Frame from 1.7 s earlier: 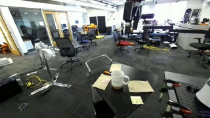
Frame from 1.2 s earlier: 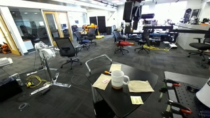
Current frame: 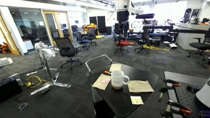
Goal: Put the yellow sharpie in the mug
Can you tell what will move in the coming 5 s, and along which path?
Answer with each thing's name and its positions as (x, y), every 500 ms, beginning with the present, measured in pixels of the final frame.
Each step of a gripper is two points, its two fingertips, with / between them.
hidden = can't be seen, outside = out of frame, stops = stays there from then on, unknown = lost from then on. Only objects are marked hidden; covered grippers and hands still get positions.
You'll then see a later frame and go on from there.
gripper: (125, 37)/(119, 40) (120, 44)/(115, 47) (120, 53)/(115, 57) (117, 59)/(112, 63) (118, 63)/(112, 67) (118, 63)/(112, 67) (117, 63)/(111, 67) (114, 65)/(108, 69) (113, 67)/(108, 71) (114, 68)/(109, 73) (114, 70)/(110, 75)

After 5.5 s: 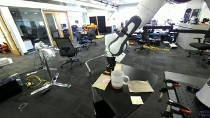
yellow sharpie marker: (110, 73) (110, 73) (110, 72) (109, 70) (111, 63) (114, 58) (118, 52) (119, 52) (117, 52) (116, 53) (114, 53)
gripper: (113, 71)/(110, 74) (112, 72)/(110, 74) (111, 74)/(110, 74) (110, 70)/(109, 71) (111, 64)/(110, 64) (115, 58)/(114, 59) (119, 52)/(119, 52) (120, 52)/(119, 53) (120, 54)/(119, 54) (117, 54)/(117, 54) (114, 55)/(115, 55)

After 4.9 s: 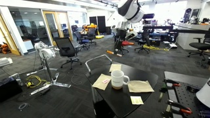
yellow sharpie marker: (114, 53) (113, 53) (115, 51) (117, 52) (117, 53) (118, 57) (120, 60) (120, 63) (121, 65) (119, 66) (117, 67)
gripper: (115, 54)/(115, 54) (113, 55)/(114, 54) (116, 53)/(118, 53) (117, 54)/(119, 53) (116, 55)/(118, 55) (117, 59)/(118, 59) (119, 62)/(121, 63) (120, 66)/(122, 67) (121, 69)/(123, 69) (119, 69)/(121, 69) (116, 69)/(117, 70)

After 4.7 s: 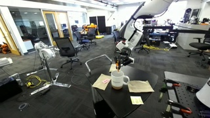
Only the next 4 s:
yellow sharpie marker: (118, 66) (116, 68) (117, 70) (117, 77) (117, 80) stops
gripper: (117, 69)/(119, 69) (115, 70)/(117, 70) (116, 72)/(117, 72) (114, 72)/(121, 74) (112, 70)/(124, 73) (111, 68)/(123, 71) (114, 60)/(127, 64) (116, 50)/(130, 55) (117, 46)/(132, 50)

